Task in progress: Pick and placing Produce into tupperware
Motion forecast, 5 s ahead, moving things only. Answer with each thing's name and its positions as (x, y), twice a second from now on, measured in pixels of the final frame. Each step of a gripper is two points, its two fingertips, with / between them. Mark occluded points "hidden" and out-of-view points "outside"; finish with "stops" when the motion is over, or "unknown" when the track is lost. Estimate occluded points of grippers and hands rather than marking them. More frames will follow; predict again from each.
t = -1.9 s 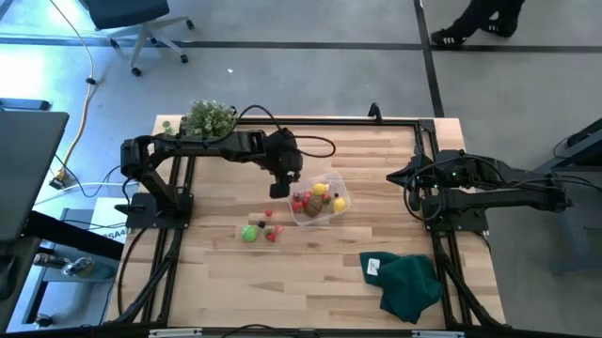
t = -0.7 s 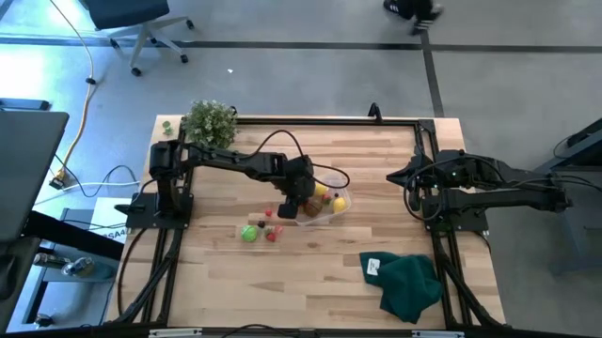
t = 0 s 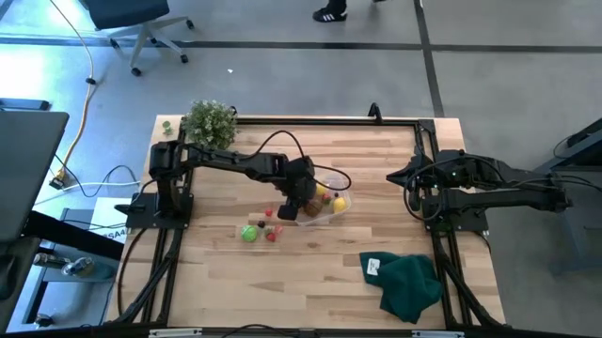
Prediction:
robot's left gripper: (308, 200)/(306, 207) (307, 199)/(304, 211) (306, 197)/(302, 207) (290, 190)/(287, 198) (288, 181)/(285, 189) (289, 181)/(286, 189) (296, 186)/(293, 194) (289, 195)/(285, 203) (279, 190)/(276, 198) stops

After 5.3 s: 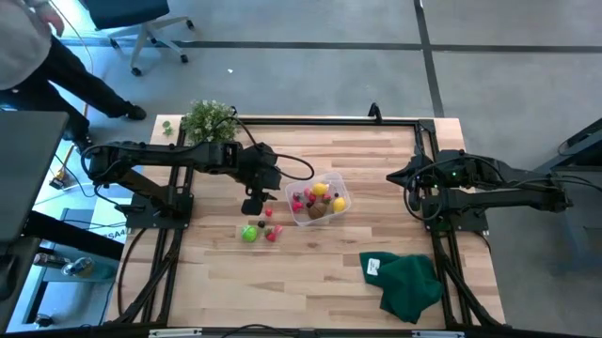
robot's left gripper: (279, 191)/(276, 199) (276, 191)/(273, 200) (269, 196)/(266, 205) (265, 198)/(264, 207) (261, 200)/(261, 207) (266, 202)/(267, 210) (266, 205)/(267, 214) stops

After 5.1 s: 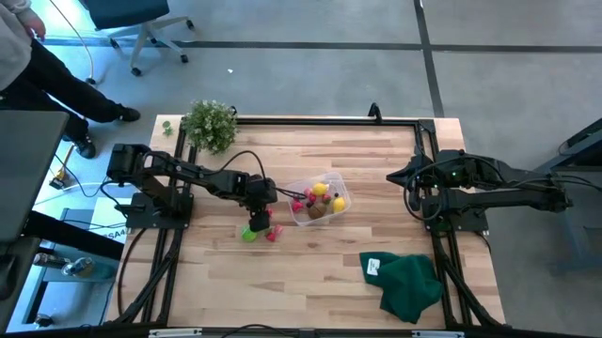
red raspberry: (269, 213) (269, 213) (269, 213) (269, 212) (269, 212) (269, 209) (269, 207) (270, 207) (270, 208) (272, 208) (279, 202)
robot's left gripper: (267, 204)/(269, 216) (268, 203)/(269, 215) (268, 204)/(269, 216) (268, 204)/(270, 216) (268, 203)/(270, 215) (268, 199)/(270, 211) (268, 198)/(270, 210) (270, 201)/(271, 213) (270, 204)/(271, 212) (273, 205)/(274, 212) (281, 193)/(282, 200)

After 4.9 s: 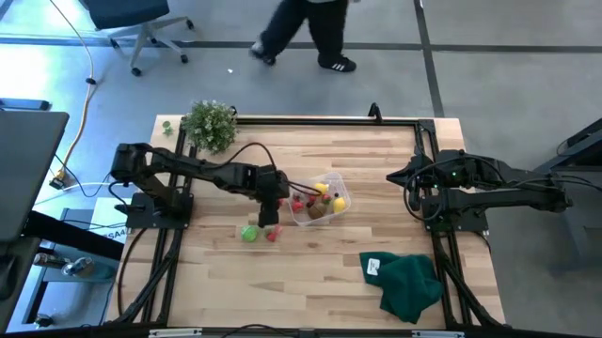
red raspberry: (279, 202) hidden hidden hidden hidden (304, 200) stops
robot's left gripper: (281, 197)/(281, 204) (302, 184)/(302, 193) (311, 197)/(309, 205) (309, 200)/(308, 207) (309, 199)/(307, 209) (306, 195)/(303, 209) (285, 196)/(282, 207) (259, 199)/(259, 210) (247, 216)/(248, 228) (247, 215)/(249, 233) (247, 221)/(249, 240)

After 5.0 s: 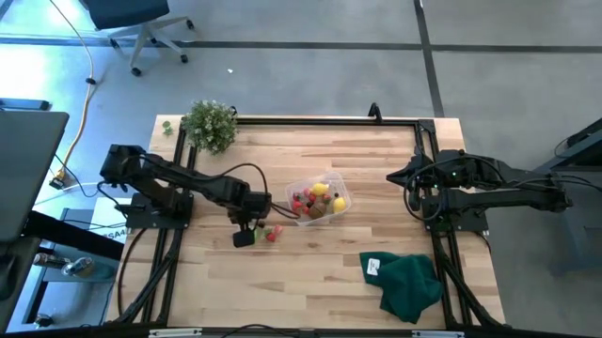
green lime: (249, 233) (249, 233) (249, 233) (249, 233) (249, 233) (250, 232) (250, 230) hidden hidden (312, 200) (312, 202)
robot's left gripper: (247, 221)/(249, 240) (250, 224)/(251, 242) (249, 221)/(252, 239) (249, 218)/(252, 236) (247, 217)/(250, 235) (247, 217)/(250, 232) (247, 217)/(250, 231) (262, 209)/(263, 223) (293, 193)/(293, 209) (315, 191)/(314, 205) (315, 197)/(314, 211)

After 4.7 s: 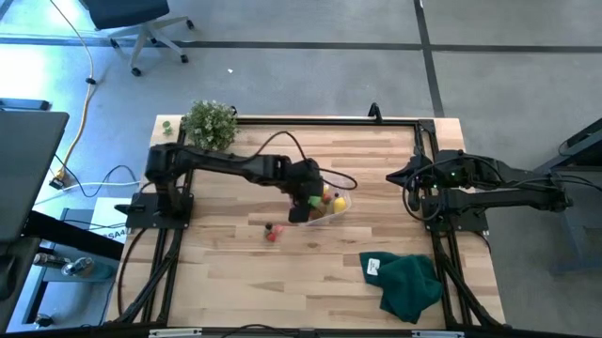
robot's left gripper: (317, 194)/(316, 209) (313, 195)/(311, 210) (309, 197)/(307, 214) (312, 192)/(309, 209) (295, 195)/(290, 212) (287, 190)/(282, 209) (284, 178)/(279, 198) (285, 182)/(281, 202) (286, 201)/(278, 221) (282, 213)/(271, 231) (284, 213)/(274, 231)

